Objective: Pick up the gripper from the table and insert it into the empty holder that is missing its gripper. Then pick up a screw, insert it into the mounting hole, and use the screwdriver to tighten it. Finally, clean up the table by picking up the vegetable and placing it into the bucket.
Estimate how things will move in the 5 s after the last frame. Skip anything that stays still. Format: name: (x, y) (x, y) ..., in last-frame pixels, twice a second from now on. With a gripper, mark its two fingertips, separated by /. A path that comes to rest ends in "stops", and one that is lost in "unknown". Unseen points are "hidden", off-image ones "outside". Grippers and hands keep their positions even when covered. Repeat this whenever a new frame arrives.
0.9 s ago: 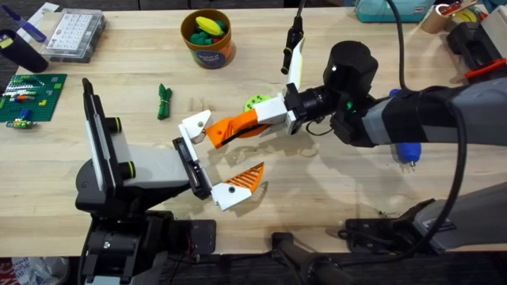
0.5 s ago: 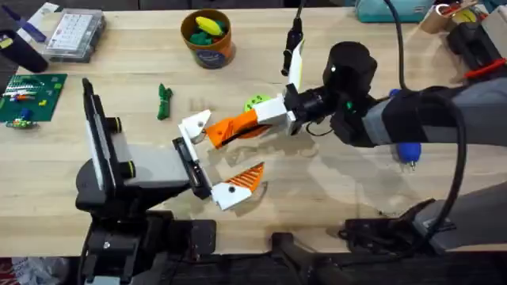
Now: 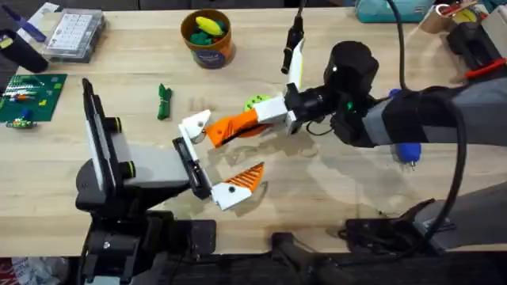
orange gripper finger piece: (225, 130) (224, 128) (224, 125) (222, 123) (217, 122) (215, 123) (212, 122) (208, 120) stops
robot's left gripper: (241, 124)/(263, 164) (240, 124)/(263, 164) (241, 124)/(263, 164) (240, 124)/(263, 164) (239, 123)/(262, 162) (239, 123)/(262, 162) (237, 122)/(261, 160) (233, 118)/(259, 154) stops
robot's right gripper: (235, 129)/(235, 129) (234, 125)/(234, 125) (234, 126)/(234, 126) (231, 121)/(231, 121) (224, 123)/(224, 123) (220, 125)/(220, 125) (212, 123)/(212, 123) (207, 119)/(207, 119) stops

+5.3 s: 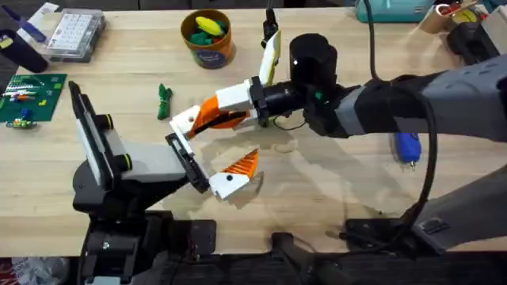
orange gripper finger piece: (205, 118) (215, 125) (216, 125) (217, 126) (217, 126) (217, 126) (217, 126) (216, 125) (215, 123) stops
robot's left gripper: (232, 117)/(258, 152) (240, 124)/(263, 163) (241, 125)/(263, 165) (241, 126)/(264, 166) (241, 126)/(264, 166) (241, 126)/(264, 166) (241, 125)/(263, 166) (241, 125)/(263, 165) (239, 124)/(262, 163) stops
robot's right gripper: (200, 114)/(207, 122) (196, 106)/(211, 122) (201, 98)/(216, 116) (211, 107)/(222, 125) (232, 110)/(240, 126) (228, 117)/(230, 121) (229, 119)/(229, 119) (227, 117)/(228, 119) (226, 117)/(226, 117) stops

